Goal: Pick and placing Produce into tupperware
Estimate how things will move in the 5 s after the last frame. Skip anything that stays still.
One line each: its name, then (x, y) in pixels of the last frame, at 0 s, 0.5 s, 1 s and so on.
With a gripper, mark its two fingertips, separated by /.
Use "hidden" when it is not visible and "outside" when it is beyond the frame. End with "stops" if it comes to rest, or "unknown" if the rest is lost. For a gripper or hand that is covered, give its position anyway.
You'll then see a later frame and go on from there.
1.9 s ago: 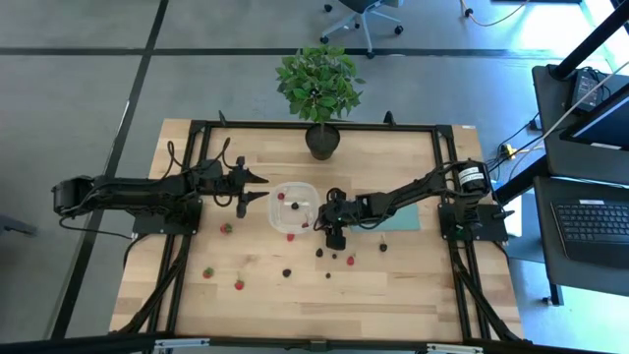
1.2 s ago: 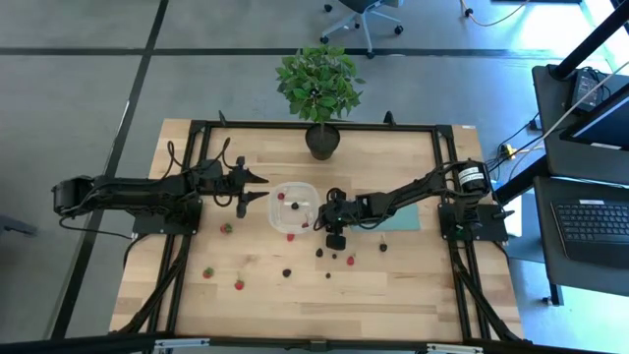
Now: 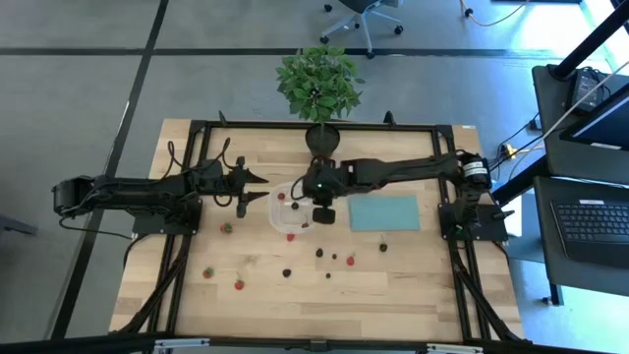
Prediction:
robot's left gripper: (269, 183)/(270, 193) (269, 183)/(270, 194) (269, 183)/(270, 194) (269, 183)/(270, 194) (269, 183)/(270, 194) (269, 183)/(270, 194) (269, 183)/(270, 193) (269, 184)/(270, 193) (271, 187)/(271, 197) (264, 195)/(265, 205) (246, 216)/(247, 226)
robot's right gripper: (310, 198)/(311, 192) (302, 207)/(302, 202) (304, 212)/(304, 207) (304, 212)/(304, 207) (306, 213)/(306, 207) (306, 214)/(306, 205) (315, 208)/(315, 195) (340, 209)/(342, 196) stops

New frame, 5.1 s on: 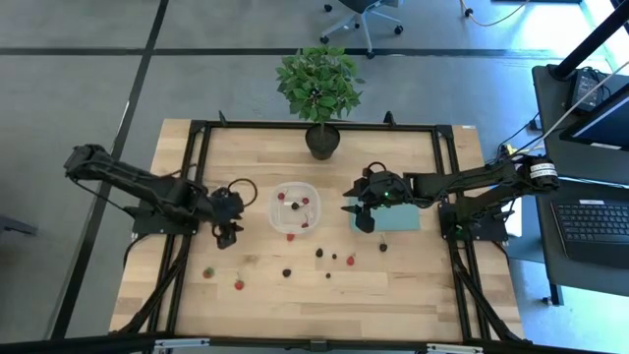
robot's left gripper: (241, 219)/(243, 229) (226, 221)/(230, 230) (224, 223)/(228, 232) (223, 224)/(228, 232) (223, 223)/(228, 233) (223, 222)/(228, 235) (221, 222)/(227, 235) (224, 223)/(228, 237) (225, 226)/(228, 235) (225, 227)/(227, 233) (242, 222)/(243, 229)

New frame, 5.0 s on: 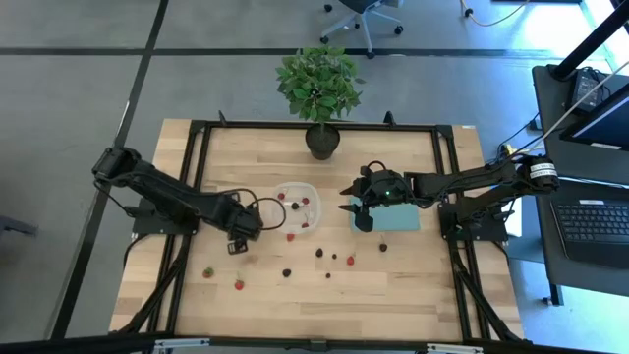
robot's left gripper: (242, 222)/(243, 229) (275, 203)/(275, 210) (284, 197)/(284, 205) (285, 201)/(285, 209) (285, 201)/(285, 209) (285, 201)/(285, 209) (285, 199)/(285, 210) (283, 191)/(284, 204) (280, 216)/(277, 230) (277, 245)/(273, 259) (280, 259)/(278, 274)

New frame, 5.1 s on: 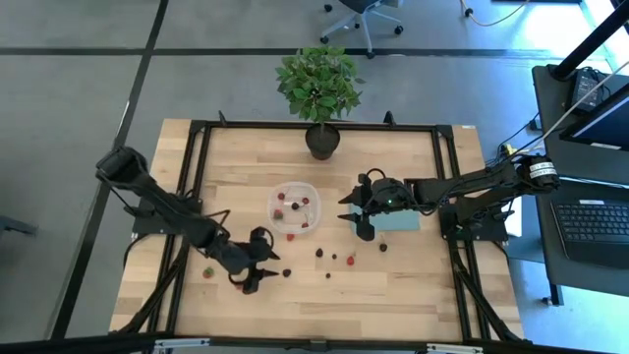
robot's left gripper: (281, 260)/(279, 274) (292, 255)/(294, 269) (294, 252)/(299, 265) (291, 247)/(299, 257) (288, 243)/(297, 252) (288, 239)/(297, 247) (289, 237)/(299, 245) (290, 238)/(300, 245) (289, 237)/(299, 243) (286, 233)/(297, 238) (286, 233)/(295, 237)

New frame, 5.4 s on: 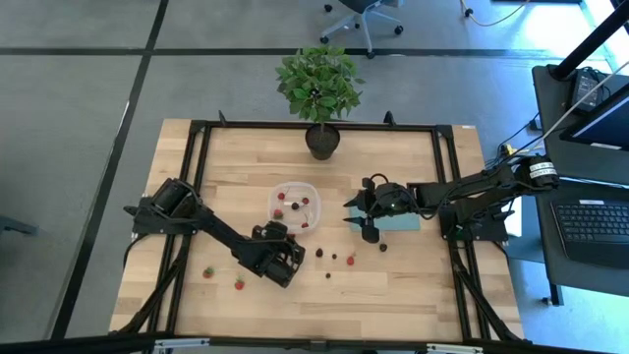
robot's left gripper: (287, 233)/(293, 236) (288, 239)/(293, 241) (298, 238)/(303, 242) (294, 213)/(299, 217) (287, 207)/(291, 210) (286, 205)/(289, 210) (286, 205)/(289, 210) (286, 201)/(290, 210) (300, 204)/(303, 214) (294, 223)/(294, 234) (286, 224)/(284, 236)
robot's right gripper: (344, 220)/(344, 207) (344, 220)/(344, 207) (344, 220)/(343, 207) (344, 220)/(343, 206) (343, 216)/(343, 203) (343, 208)/(344, 195) (342, 207)/(343, 194) (340, 206)/(341, 193) (337, 212)/(337, 199) (339, 235)/(337, 220) (326, 249)/(323, 235)

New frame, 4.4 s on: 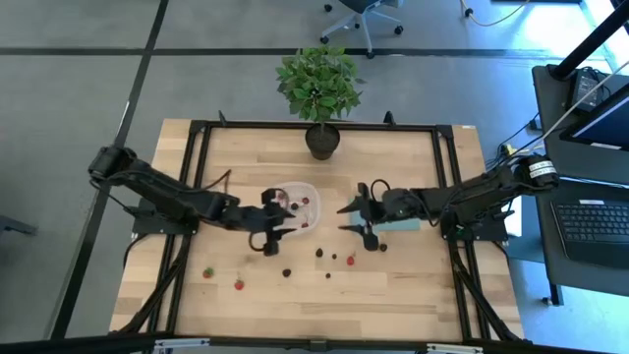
blackberry: (319, 253) (319, 253) (319, 253) (319, 253) (319, 253) (319, 253) (317, 253) (313, 253) (309, 250) stops
robot's left gripper: (296, 218)/(297, 229) (286, 224)/(285, 235) stops
robot's right gripper: (338, 229)/(337, 214) (330, 247)/(327, 233) (317, 257)/(314, 244) (321, 260)/(318, 247) (321, 260)/(318, 247) (320, 257)/(318, 250) (317, 258)/(316, 251) (315, 257)/(313, 251) (310, 247)/(308, 242) stops

